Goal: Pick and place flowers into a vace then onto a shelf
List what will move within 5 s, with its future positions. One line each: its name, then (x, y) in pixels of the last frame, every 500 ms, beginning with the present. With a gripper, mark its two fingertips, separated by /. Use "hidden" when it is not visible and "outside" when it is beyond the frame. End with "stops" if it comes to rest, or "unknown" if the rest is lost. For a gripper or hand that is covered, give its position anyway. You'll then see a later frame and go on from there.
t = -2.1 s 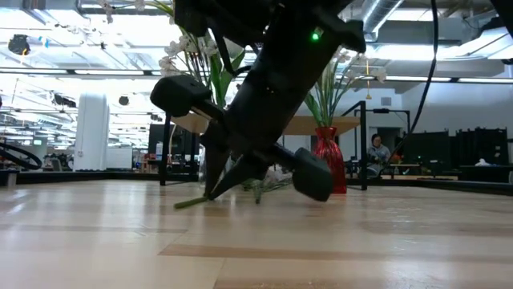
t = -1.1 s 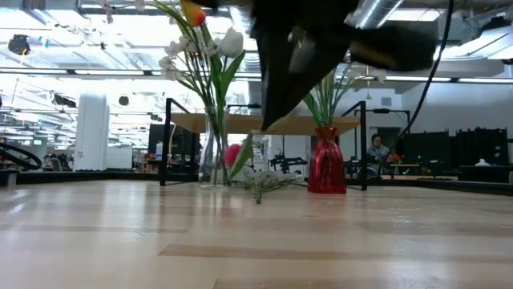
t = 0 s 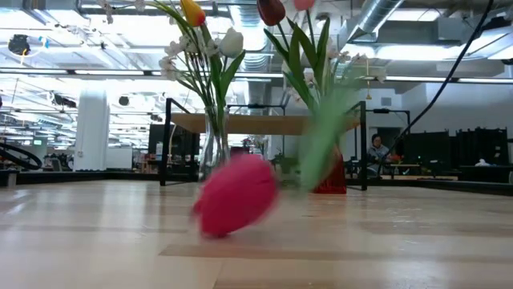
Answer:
pink tulip with green leaves: (290, 163) (403, 196) (404, 196) (404, 197) (404, 197) (404, 197) (404, 197) (404, 197) (407, 197) (412, 197) (415, 197)
robot's right gripper: outside outside outside outside outside outside (507, 11)/(492, 40) outside outside outside outside

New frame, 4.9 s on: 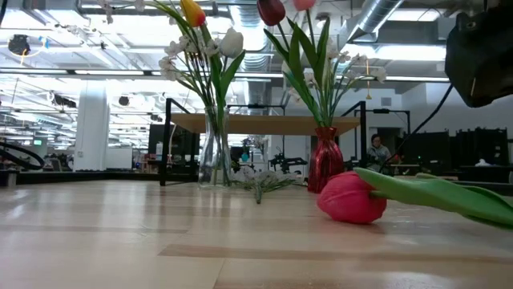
pink tulip with green leaves: (415, 197) (415, 197) (419, 197) (424, 196) (417, 196) (357, 61) hidden hidden hidden hidden hidden

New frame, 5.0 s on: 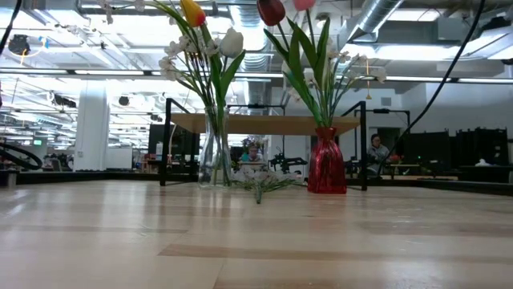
pink tulip with green leaves: hidden hidden hidden hidden hidden hidden hidden hidden (213, 19) (210, 24) (214, 30)

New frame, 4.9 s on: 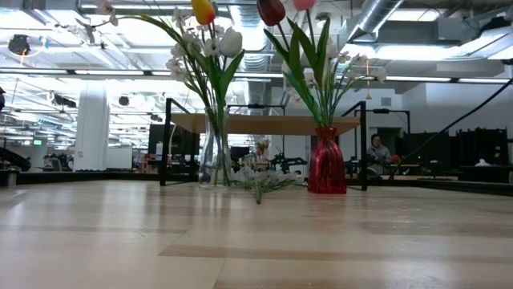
pink tulip with green leaves: (212, 29) (220, 34) (220, 35) (220, 35) (214, 39) (212, 41) stops

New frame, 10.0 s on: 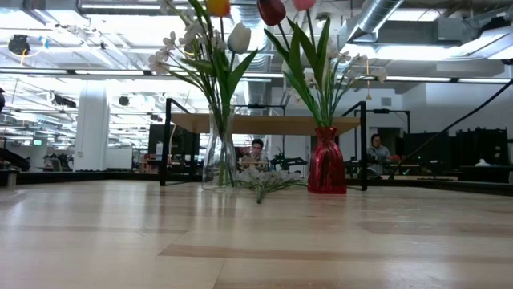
pink tulip with green leaves: (210, 43) (210, 46) (211, 51) (211, 53) (212, 55) (214, 59) (218, 64) (214, 67) (213, 68) (212, 71) (211, 74)
robot's left gripper: outside outside outside outside outside outside outside outside outside outside (218, 16)/(218, 16)

